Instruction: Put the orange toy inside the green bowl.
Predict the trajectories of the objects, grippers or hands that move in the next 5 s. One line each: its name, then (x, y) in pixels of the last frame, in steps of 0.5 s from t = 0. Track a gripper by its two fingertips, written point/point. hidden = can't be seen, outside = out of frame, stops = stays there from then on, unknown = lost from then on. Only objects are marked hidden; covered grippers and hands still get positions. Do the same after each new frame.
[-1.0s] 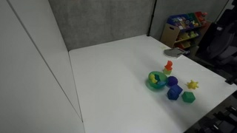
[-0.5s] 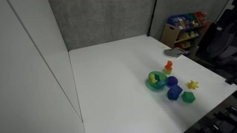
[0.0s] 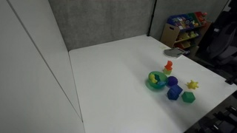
orange toy: (168, 66) (168, 66) (168, 66) (168, 66) (168, 66) (168, 66) (169, 66) (170, 66) (172, 60) (172, 58) (167, 66)
gripper: (228, 35)/(215, 37) (214, 40)/(202, 43) (201, 46)/(188, 48) (190, 50)/(178, 51) (184, 53)/(173, 54) (179, 58)/(169, 59) (175, 62)/(167, 63) (173, 63)/(169, 64) (174, 57)/(173, 58) (175, 54)/(173, 55) (169, 62)/(168, 63)

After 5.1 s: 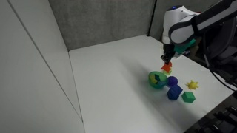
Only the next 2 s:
orange toy: (167, 67) (165, 73) (163, 77) stops
gripper: (169, 63)/(168, 64) (168, 69)/(166, 70) (171, 65)/(165, 70) (182, 53)/(173, 60) (197, 40)/(188, 45)

